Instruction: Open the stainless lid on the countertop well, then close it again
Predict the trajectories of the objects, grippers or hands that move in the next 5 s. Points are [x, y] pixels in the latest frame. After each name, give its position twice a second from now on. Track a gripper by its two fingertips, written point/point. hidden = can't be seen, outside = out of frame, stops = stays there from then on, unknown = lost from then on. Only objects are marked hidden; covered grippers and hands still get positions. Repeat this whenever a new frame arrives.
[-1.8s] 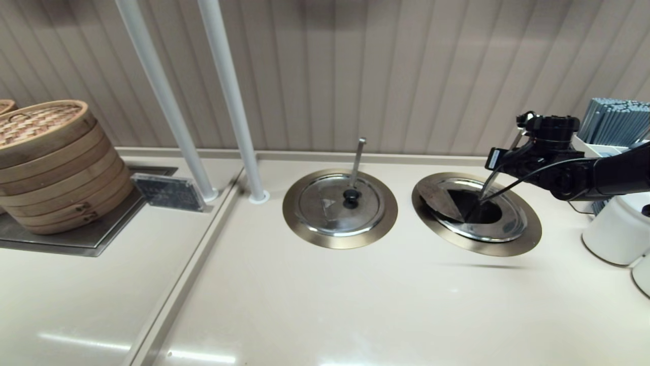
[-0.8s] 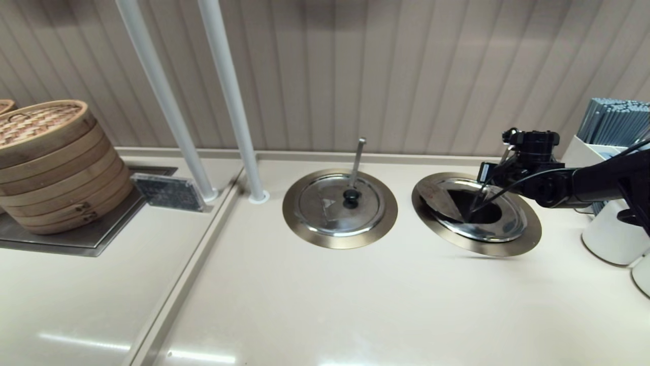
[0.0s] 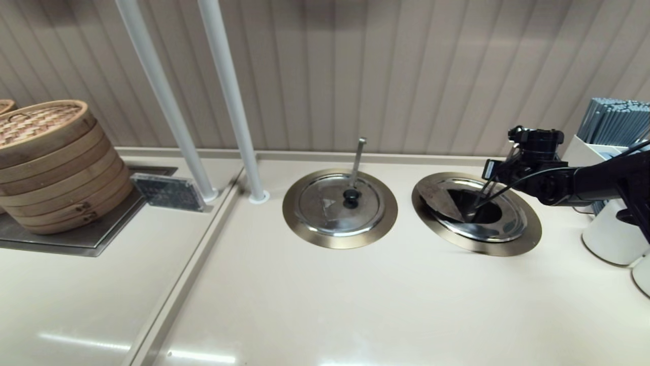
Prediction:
robot's right gripper: [496, 169]/[497, 169] [495, 171]/[496, 171] [489, 171]/[502, 174] [481, 176]/[510, 181] [490, 186]/[523, 194] [473, 199]/[512, 195] [452, 224]/[487, 206] [430, 225]/[461, 206] [425, 222]/[454, 205] [433, 213]/[463, 197] [439, 203]/[470, 188]

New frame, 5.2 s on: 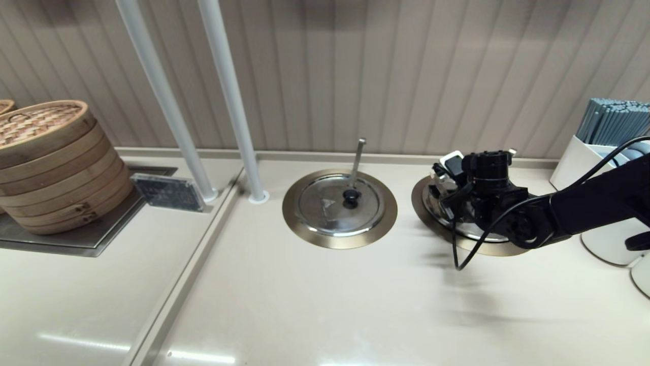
robot's right gripper: [444, 200]/[475, 186] [472, 192]/[507, 179] [494, 183]/[533, 172] [495, 179]/[535, 171] [507, 197]/[527, 195] [582, 204]/[583, 204] outside outside outside outside outside

